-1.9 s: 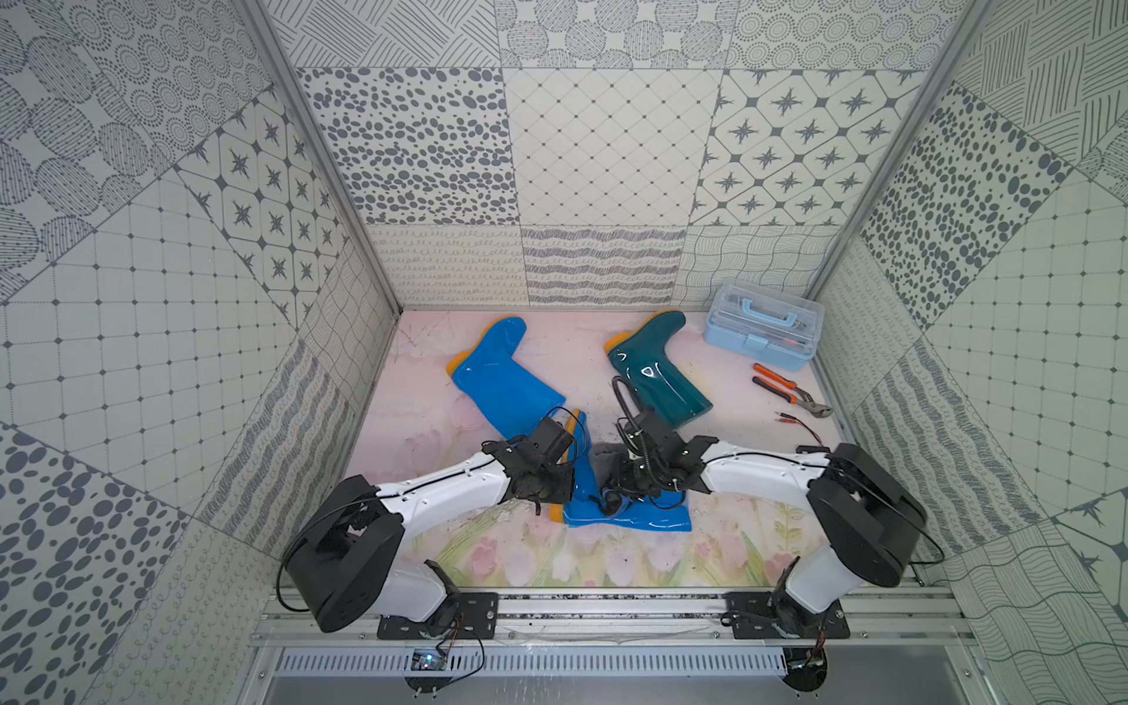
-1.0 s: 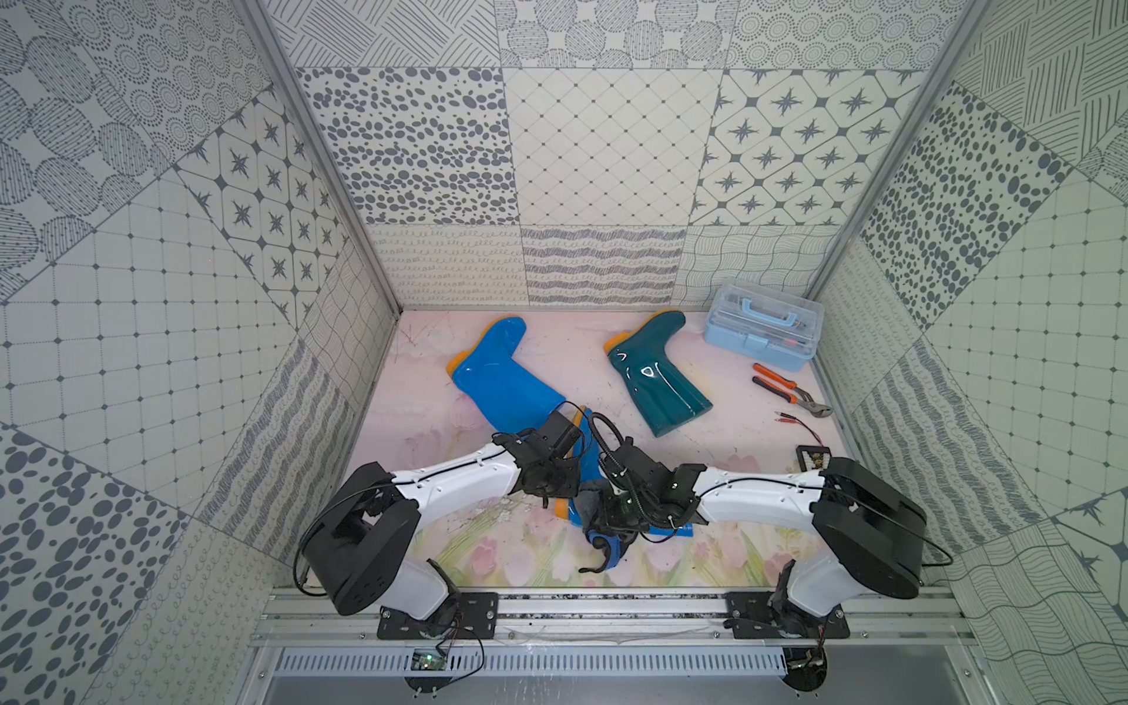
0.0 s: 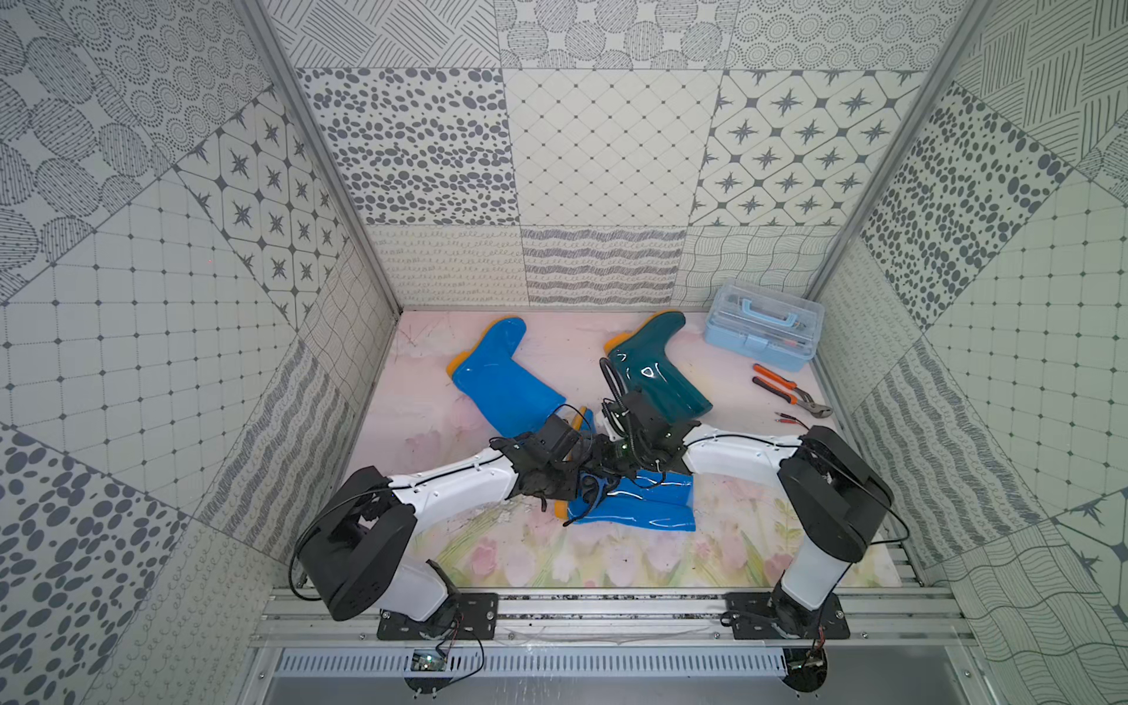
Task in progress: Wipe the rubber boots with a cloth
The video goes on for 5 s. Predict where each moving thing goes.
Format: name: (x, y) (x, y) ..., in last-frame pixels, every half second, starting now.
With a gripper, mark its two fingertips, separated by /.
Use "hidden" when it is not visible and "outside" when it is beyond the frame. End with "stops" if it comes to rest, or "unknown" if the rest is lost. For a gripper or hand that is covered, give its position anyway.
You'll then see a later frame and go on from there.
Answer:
blue rubber boot: (619, 485) (620, 486) (624, 489) (621, 479) (616, 467) (621, 467) (642, 465) (646, 461) (616, 473) (587, 485) (575, 492)
grey and blue cloth: (599, 469) (684, 465) (733, 473) (757, 472) (761, 467) (772, 446) (780, 431) (751, 453) (716, 465) (680, 477) (661, 481)
robot's left gripper: (566, 486)/(576, 487) (567, 485)/(578, 487) (547, 455)/(578, 469) (636, 499)/(650, 538) (677, 512)/(683, 547) (699, 496)/(700, 498) (733, 425)/(734, 427) (728, 378)/(730, 380) (595, 388)/(597, 389) (500, 468)/(502, 468) (470, 486)/(505, 476)
robot's right gripper: (581, 467)/(585, 468) (676, 465)/(680, 467) (734, 459)/(738, 461) (755, 474)/(758, 477) (753, 469)/(756, 473) (747, 465)/(750, 469) (762, 437)/(765, 440) (743, 453)/(745, 456) (689, 468)/(692, 470) (666, 501)/(670, 503) (646, 478)/(650, 480)

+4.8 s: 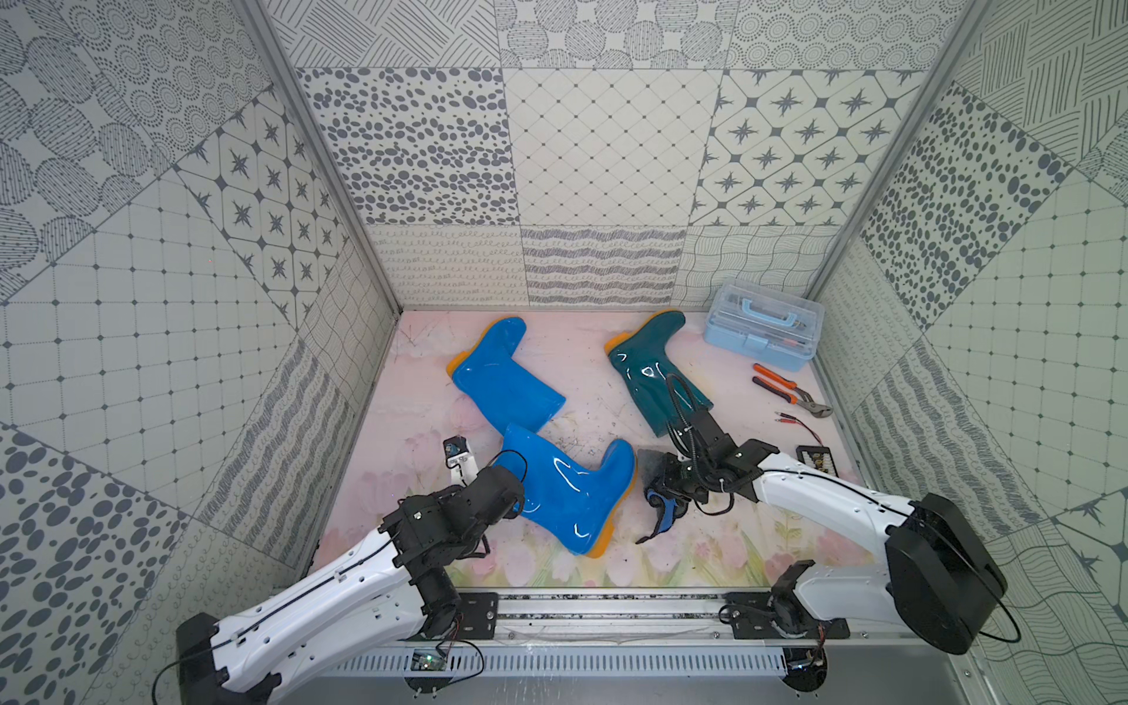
blue rubber boot: (569, 492) (583, 492) (596, 492) (609, 491) (622, 488) (622, 488) (622, 488) (622, 488) (620, 489) (616, 491) (606, 493)
grey and blue cloth: (659, 485) (665, 475) (670, 466) (675, 456) (677, 442) (605, 445) (569, 473) (623, 461) (630, 461) (626, 476) (610, 517)
robot's left gripper: (478, 487)/(498, 480) (470, 483)/(498, 477) (534, 517)/(549, 518) (632, 499)/(647, 502) (573, 463)/(605, 463) (537, 506)/(550, 501) (550, 514)/(552, 514) (550, 513)/(550, 513) (545, 517)/(546, 517) (544, 516)/(545, 516) (532, 521)/(533, 520)
robot's right gripper: (651, 487)/(655, 488) (644, 475)/(647, 477) (643, 472)/(646, 473) (675, 455)/(679, 457) (671, 447)/(675, 448) (611, 445)/(615, 446) (550, 490)/(554, 490) (628, 467)/(632, 469) (539, 490)/(543, 490) (597, 493)/(601, 493) (570, 533)/(574, 532)

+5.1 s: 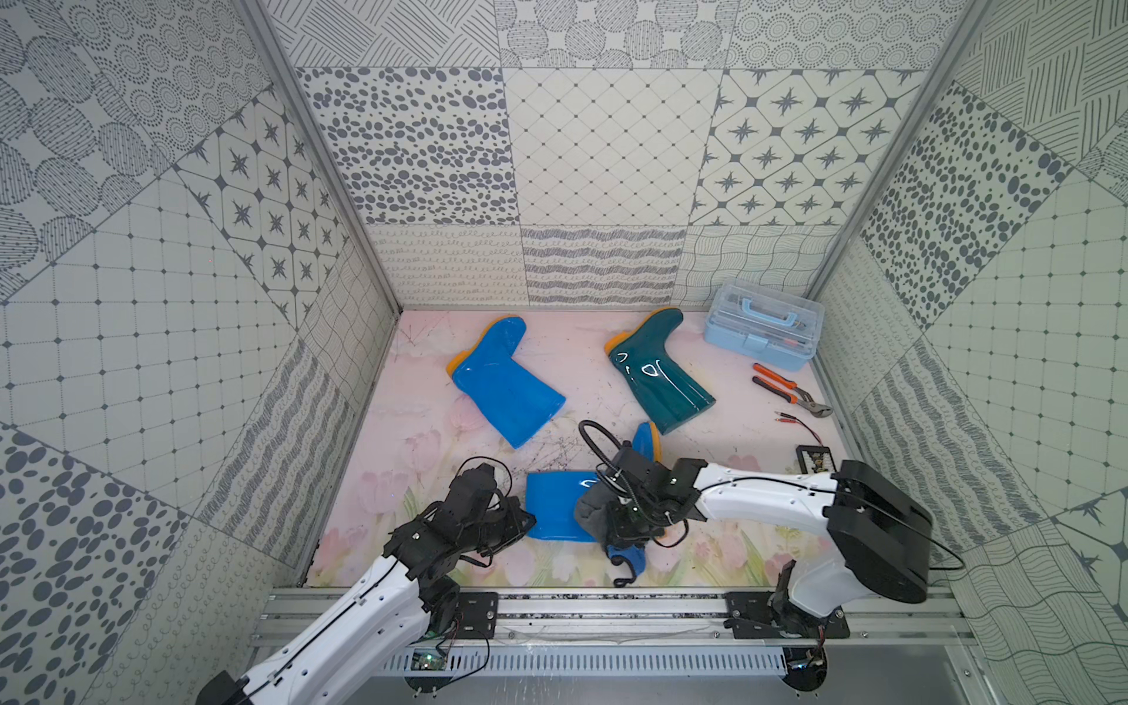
grey and blue cloth: (606, 525) (560, 532) (624, 508) (631, 472) (628, 499) (628, 461) (567, 479) (586, 498) (574, 538) (628, 515) (604, 515)
robot's right gripper: (608, 541)/(613, 541) (534, 538)/(539, 537) (638, 531)/(642, 531) (624, 418)/(629, 419) (624, 487)/(629, 487) (627, 458)/(631, 459) (575, 496)/(579, 496) (564, 513)/(568, 513) (590, 543)/(594, 542) (630, 528)/(634, 528) (604, 521)/(608, 520)

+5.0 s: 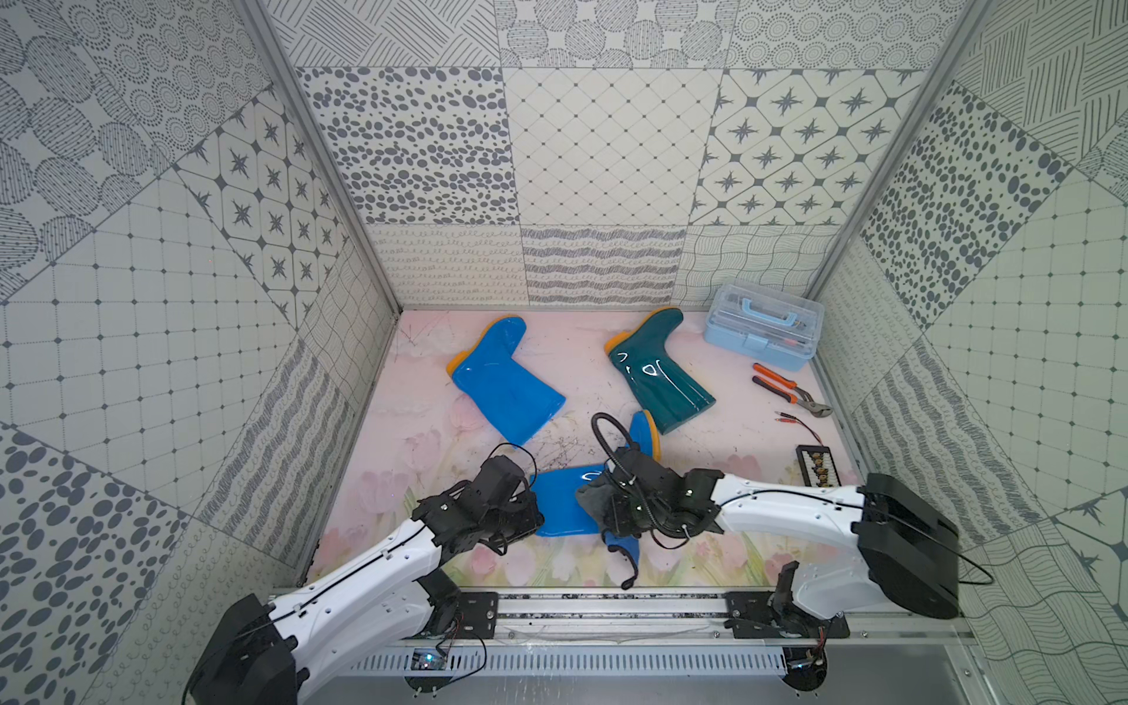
grey and blue cloth: (604, 515) (583, 518) (616, 463) (612, 452) (584, 470) (555, 488) (598, 461) (600, 480) (582, 508) (584, 522) (585, 496)
robot's right gripper: (604, 521)/(608, 520) (589, 531)/(593, 530) (656, 505)/(661, 505) (631, 398)/(636, 398) (610, 485)/(615, 484) (540, 500)/(544, 499) (629, 455)/(633, 456) (536, 509)/(539, 509) (607, 515)/(611, 516) (598, 527)/(602, 527) (611, 509)/(615, 509)

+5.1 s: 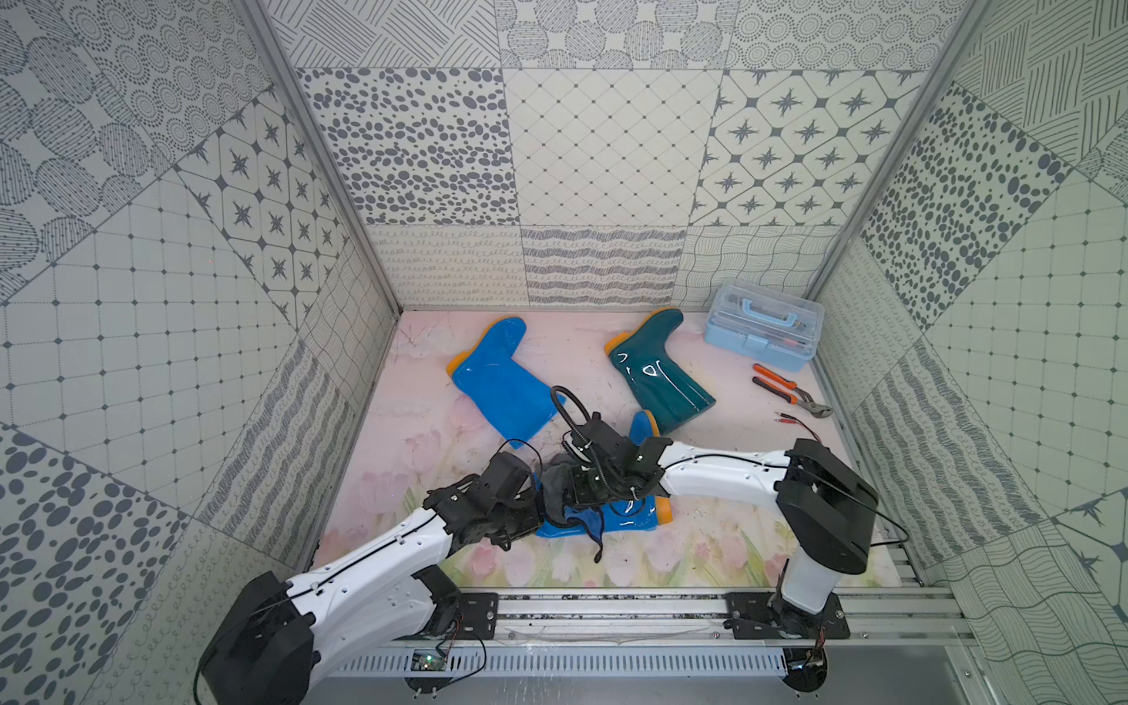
blue rubber boot: (612, 486) (619, 481) (610, 455) (602, 430) (593, 404) (585, 378) (576, 352) stops
grey and blue cloth: (564, 490) (654, 460) (674, 459) (694, 457) (696, 456) (676, 456) (656, 456) (652, 461) (661, 468) stops
robot's left gripper: (540, 519)/(541, 519) (544, 509)/(544, 509) (562, 455)/(563, 455) (616, 398)/(617, 398) (607, 410)/(617, 412) (606, 392)/(607, 392) (597, 317)/(598, 317) (593, 328)/(594, 329) (584, 326)/(584, 327) (574, 319)/(575, 321) (586, 311)/(601, 330)
robot's right gripper: (565, 497)/(569, 497) (670, 458)/(673, 459) (709, 443)/(714, 444) (733, 439)/(738, 440) (667, 456)/(671, 458) (653, 454)/(657, 455) (647, 456)/(651, 457) (645, 462)/(648, 463) (660, 473)/(667, 474) (654, 467)/(672, 470) (658, 465)/(680, 469)

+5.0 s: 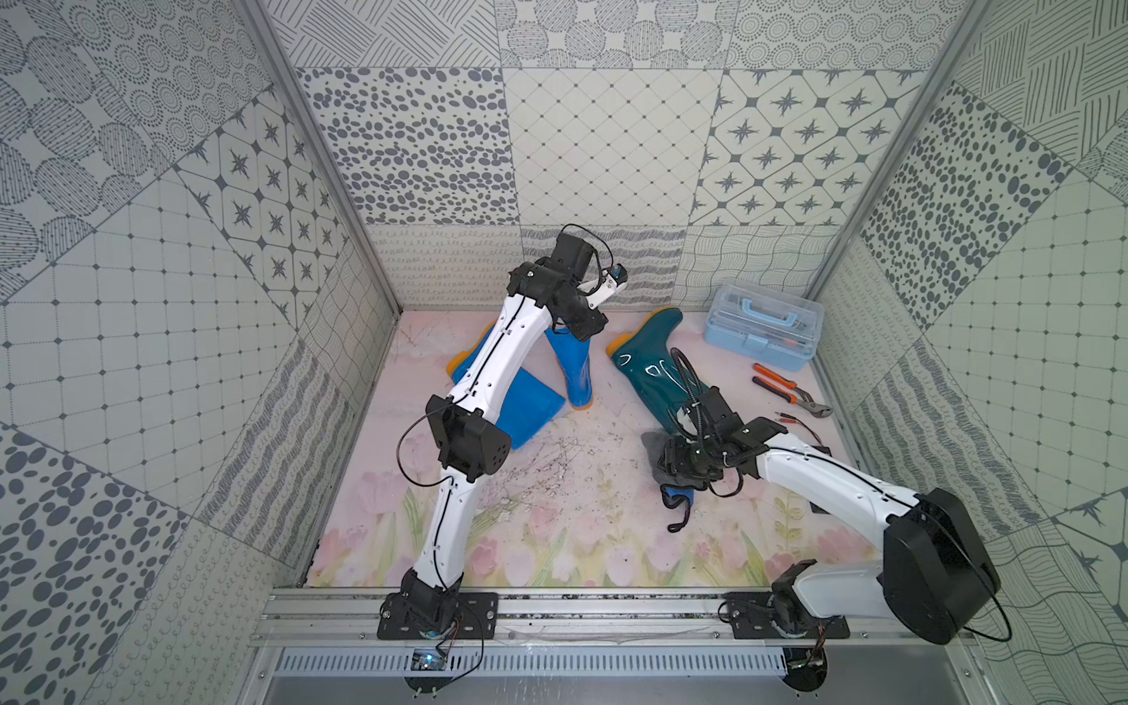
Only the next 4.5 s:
blue rubber boot: (504, 382) (504, 382) (504, 382) (504, 382) (504, 382) (504, 381) (491, 403) (503, 464) (525, 474) (530, 471)
robot's left gripper: (587, 310)/(603, 330) (596, 294)/(616, 314) (576, 277)/(601, 296) (469, 347)/(487, 343) (491, 444)/(505, 429) (508, 432)/(512, 426) (493, 428)/(494, 428) (510, 515)/(511, 515) (563, 499)/(586, 488) (478, 461)/(512, 441)
robot's right gripper: (658, 465)/(681, 469) (675, 461)/(710, 467) (680, 449)/(720, 455) (645, 443)/(679, 447) (617, 454)/(649, 459) (616, 453)/(647, 458) (604, 466)/(628, 469) (608, 492)/(629, 495) (617, 489)/(638, 494) (593, 480)/(618, 485)

